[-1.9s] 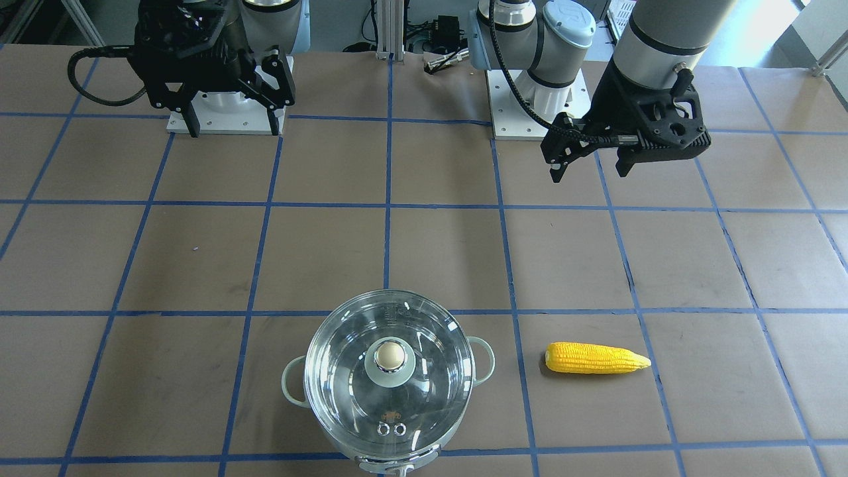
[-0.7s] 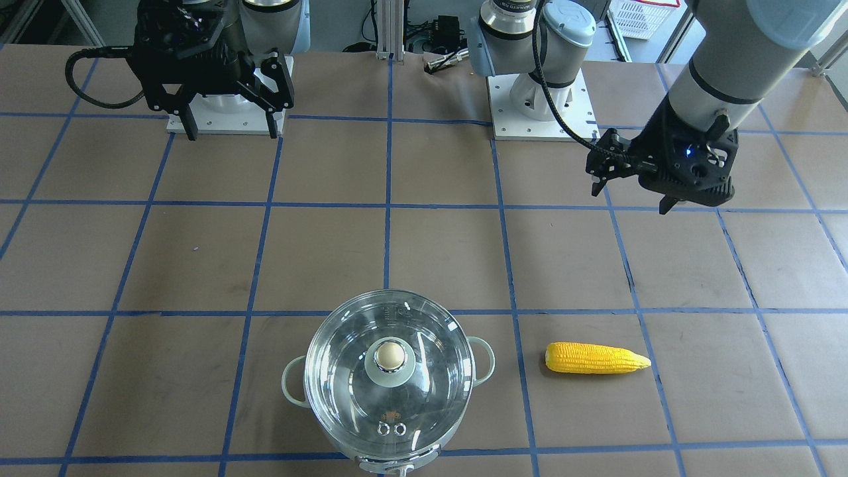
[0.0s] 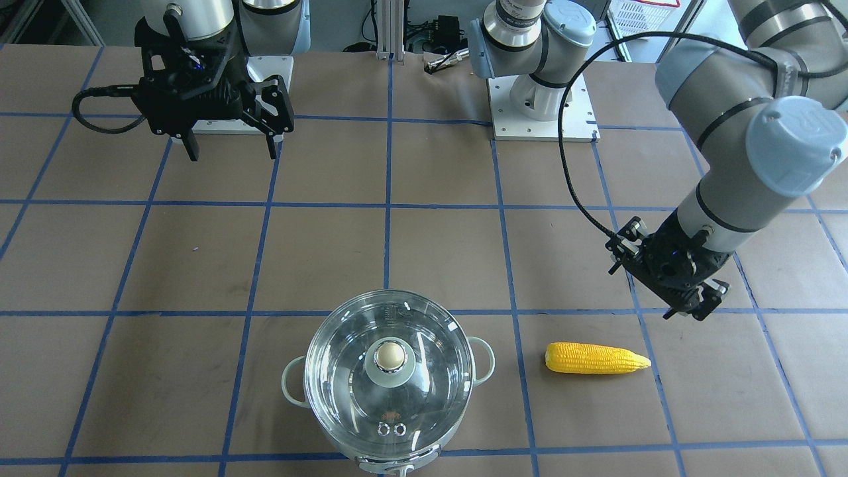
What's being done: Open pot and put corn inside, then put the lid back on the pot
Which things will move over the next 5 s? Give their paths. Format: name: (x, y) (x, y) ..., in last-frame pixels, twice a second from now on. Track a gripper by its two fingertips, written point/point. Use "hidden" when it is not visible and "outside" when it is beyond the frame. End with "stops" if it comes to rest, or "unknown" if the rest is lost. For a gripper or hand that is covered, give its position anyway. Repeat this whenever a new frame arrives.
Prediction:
glass pot lid with knob: (390, 368) (390, 368) (390, 368) (390, 368) (390, 368) (390, 368) (388, 367) (378, 362) (344, 341) (293, 301) (246, 258)
yellow corn cob: (595, 358) (595, 358) (595, 358) (595, 358) (595, 358) (595, 358) (595, 358) (595, 358) (598, 357) (573, 353) (522, 347)
robot's left gripper: (664, 311)/(614, 272) (652, 355)/(620, 306) (639, 375)/(618, 324) (622, 376)/(608, 326) (613, 371)/(601, 322) (617, 382)/(604, 333) (608, 385)/(596, 336) (601, 384)/(591, 337) (600, 372)/(594, 348) (602, 363)/(596, 338) (549, 360)/(546, 343)
robot's right gripper: (272, 159)/(199, 159) (286, 213)/(213, 218) (303, 312)/(223, 317) (398, 365)/(329, 365) (427, 364)/(364, 365) (419, 365)/(365, 367) (407, 366)/(372, 367) (403, 360)/(368, 361) (354, 328)/(317, 327) (275, 268)/(238, 265) (231, 231)/(194, 228)

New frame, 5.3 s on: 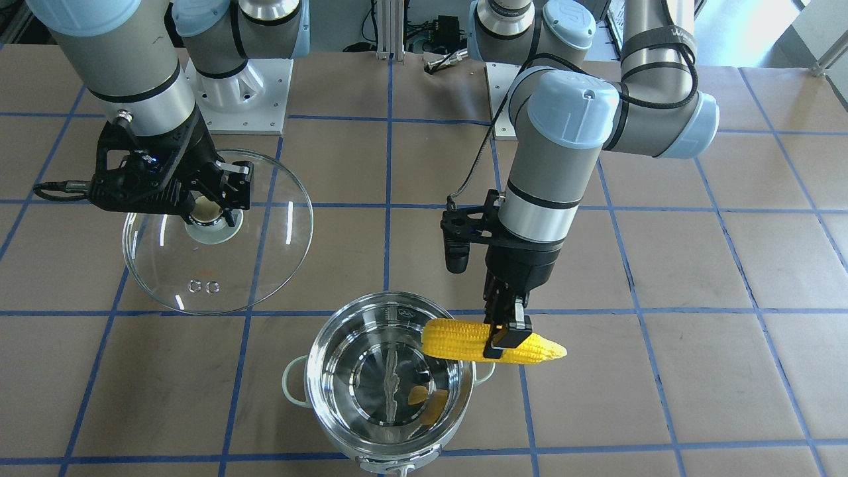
glass pot lid with knob: (217, 231) (216, 230) (215, 230) (213, 229) (212, 230) (248, 259) (304, 304) (360, 348) (379, 361) (386, 363) (393, 365)
yellow corn cob: (490, 343) (455, 349) (419, 354) (387, 360) (384, 374) stops
robot's left gripper: (494, 358)/(491, 341) (410, 359)/(407, 342) (386, 374)/(385, 357) (396, 376)/(387, 345) (426, 356)/(405, 311) (546, 307)/(490, 269) (616, 248)/(549, 233) (618, 210)/(556, 209) (608, 204)/(548, 204) stops
robot's right gripper: (230, 222)/(192, 219) (229, 220)/(191, 217) (228, 219)/(189, 218) (227, 219)/(189, 217) (226, 219)/(188, 219) (230, 243)/(190, 244) (316, 311)/(278, 312) (376, 351)/(341, 349) (398, 350)/(363, 348) (408, 347)/(374, 345) (410, 357)/(376, 356)

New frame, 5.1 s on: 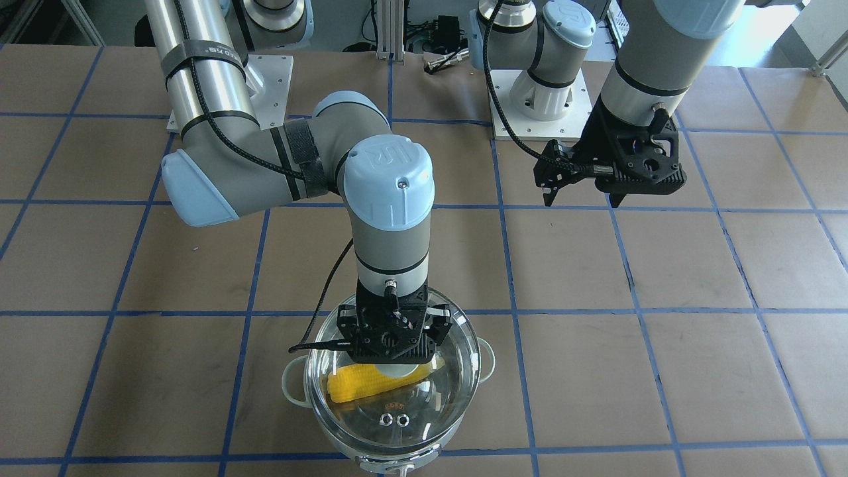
robot's right gripper: (410, 358)/(376, 357) (404, 360)/(370, 360) (398, 363)/(364, 363) (399, 367)/(365, 367) (401, 368)/(367, 368) (401, 368)/(368, 368) (402, 367)/(368, 365) (389, 322)/(322, 320) (300, 218)/(231, 211) (282, 193)/(211, 187) (284, 199)/(212, 195)

